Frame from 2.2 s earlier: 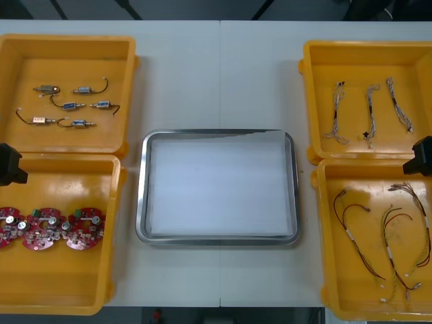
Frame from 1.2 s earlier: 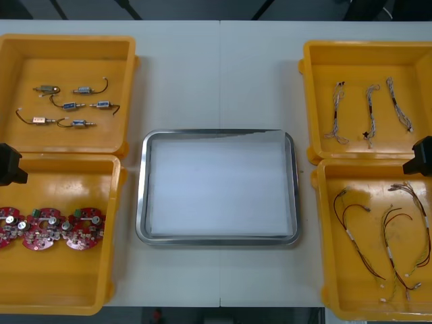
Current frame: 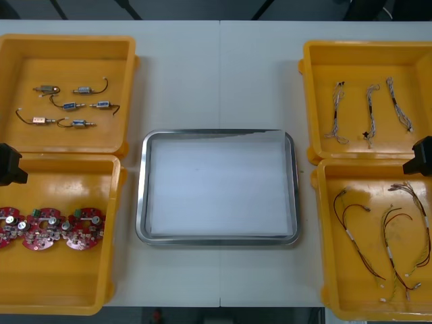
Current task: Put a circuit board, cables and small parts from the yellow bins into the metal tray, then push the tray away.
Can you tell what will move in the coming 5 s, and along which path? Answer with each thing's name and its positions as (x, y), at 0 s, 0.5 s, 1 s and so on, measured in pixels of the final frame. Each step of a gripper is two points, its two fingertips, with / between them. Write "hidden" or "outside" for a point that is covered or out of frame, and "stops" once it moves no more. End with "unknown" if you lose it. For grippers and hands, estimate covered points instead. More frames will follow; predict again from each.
left gripper: (26, 179)/(21, 157) (26, 179)/(21, 157) (26, 179)/(21, 157) (25, 178)/(20, 156) (23, 175)/(18, 153) (21, 172)/(16, 151) (10, 178)/(4, 158) (6, 189)/(1, 171) (4, 200)/(0, 183) (9, 203)/(2, 190) (13, 211)/(6, 198)
right gripper: (404, 170)/(413, 149) (404, 170)/(413, 149) (404, 170)/(413, 149) (406, 175)/(415, 154) (410, 187)/(418, 167) (414, 199)/(422, 180) (426, 209)/(431, 193) (421, 218)/(429, 204) (413, 226)/(426, 213) (413, 229)/(425, 219) (420, 224)/(424, 219)

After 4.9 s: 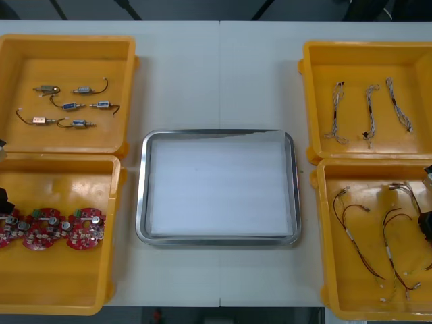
red circuit board: (2, 227) (2, 227) (2, 227) (2, 227) (2, 227) (2, 227) (1, 227) (0, 223) (0, 217) (0, 203) (0, 178)
red, black and yellow cable: (421, 223) (425, 216) (430, 204) (431, 191) (427, 170) (415, 155) (398, 157) (393, 159) (392, 160) stops
left gripper: (12, 210)/(5, 197) (15, 215)/(9, 202) (18, 221)/(12, 207) (20, 223)/(15, 210) (19, 223)/(16, 212) (19, 221)/(16, 213) (17, 221)/(16, 214) (15, 217)/(15, 210) (12, 212)/(13, 205) (11, 199)/(12, 193) (11, 176)/(12, 170)
right gripper: (420, 224)/(424, 219) outside outside outside outside (424, 156)/(428, 150) (404, 157)/(409, 152) (399, 159)/(404, 153) (397, 160)/(402, 155) stops

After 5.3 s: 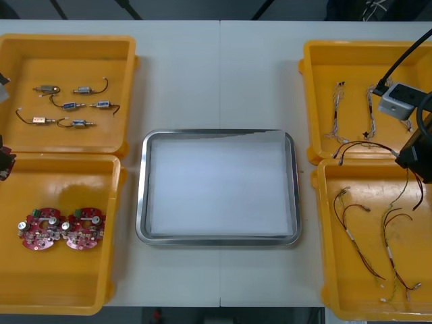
red circuit board: (0, 163) (37, 175) (98, 177) (148, 191) (169, 199) (168, 202) (174, 206) (178, 206) stops
red, black and yellow cable: (391, 161) (391, 161) (391, 161) (391, 161) (391, 161) (391, 161) (391, 161) (391, 161) (386, 163) (364, 170) (342, 177)
left gripper: (11, 163)/(13, 156) (54, 165)/(56, 157) (113, 165)/(115, 158) (156, 180)/(158, 173) (173, 189)/(175, 182) (173, 191)/(176, 184) (179, 195)/(182, 188) (179, 198)/(189, 187) (167, 183)/(187, 169) (120, 151)/(145, 138) (72, 118)/(103, 106)
right gripper: (396, 161)/(401, 156) (396, 161)/(401, 156) (396, 161)/(401, 156) (396, 161)/(401, 156) (396, 161)/(401, 156) (396, 161)/(401, 156) (396, 161)/(401, 156) (396, 161)/(401, 156) (392, 163)/(397, 157) (371, 168)/(375, 163) (349, 174)/(353, 168)

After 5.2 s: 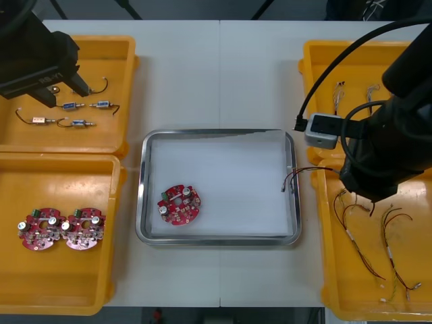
red, black and yellow cable: (333, 180) (285, 190) (245, 200) (244, 202) stops
left gripper: (53, 105)/(86, 94) (24, 94)/(42, 83) (0, 85)/(7, 72) (0, 80)/(7, 62) (0, 75)/(7, 53) (12, 70)/(19, 45) (24, 77)/(32, 55) (31, 83)/(39, 62) (36, 89)/(44, 69) (39, 93)/(47, 74) (40, 95)/(48, 78)
right gripper: (341, 177)/(344, 171) (290, 187)/(292, 181) (248, 196)/(249, 189) (245, 198)/(246, 191) (242, 201)/(243, 192) (244, 202)/(245, 182) (265, 185)/(266, 164) (301, 161)/(304, 140) (345, 139)/(349, 117) (390, 117)/(395, 92) (406, 103)/(414, 78)

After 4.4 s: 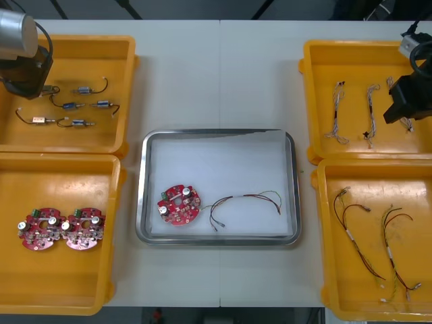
small metallic solenoid with wire: (47, 89) (47, 89) (47, 89) (47, 90) (42, 93) (24, 91) (31, 72) (79, 73) (121, 105) (147, 135) (169, 157)
grey twisted cable bundle: (398, 105) (398, 105) (398, 105) (398, 105) (398, 105) (398, 105) (398, 105) (397, 105) (400, 103) (409, 97) (416, 90)
left gripper: (38, 92)/(47, 74) (40, 94)/(48, 76) (42, 96)/(49, 82) (43, 96)/(49, 85) (38, 96)/(46, 90) (22, 94)/(32, 88) (28, 74)/(40, 70) (75, 76)/(88, 71) (118, 107)/(129, 102) (143, 137)/(152, 132) (165, 159)/(173, 153)
right gripper: (386, 119)/(391, 95) (404, 105)/(411, 80) (415, 91)/(422, 69) (411, 81)/(420, 63) (395, 81)/(406, 68) (390, 93)/(403, 81) (382, 100)/(396, 91) (384, 101)/(394, 94) (390, 97)/(397, 92) (402, 91)/(407, 85) (409, 88)/(414, 82)

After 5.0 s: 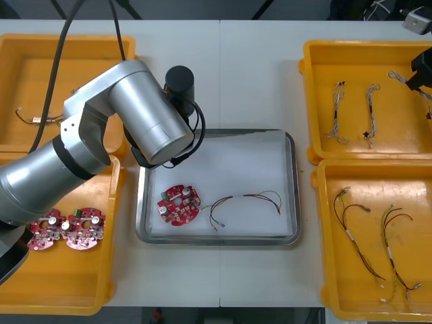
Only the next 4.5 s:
small metallic solenoid with wire: (169, 157) hidden (175, 165) stops
grey twisted cable bundle: (416, 90) (414, 86) (398, 91) (377, 96) (338, 108) (294, 130) (256, 156) (249, 162) (252, 166) (252, 168)
left gripper: (165, 159)/(173, 153) (169, 163)/(178, 157) (170, 167)/(180, 159) (146, 150)/(173, 134) (85, 108)/(103, 85) (39, 94)/(53, 70) (10, 106)/(27, 86) (9, 114)/(25, 94) (24, 119)/(39, 100) (29, 122)/(43, 103)
right gripper: (409, 88)/(414, 82) (409, 86)/(414, 80) (387, 90)/(392, 84) (368, 95)/(373, 89) (328, 108)/(332, 102) (283, 131)/(287, 125) (246, 158)/(248, 152) (239, 165)/(241, 159) (244, 168)/(246, 160) (247, 169)/(249, 153)

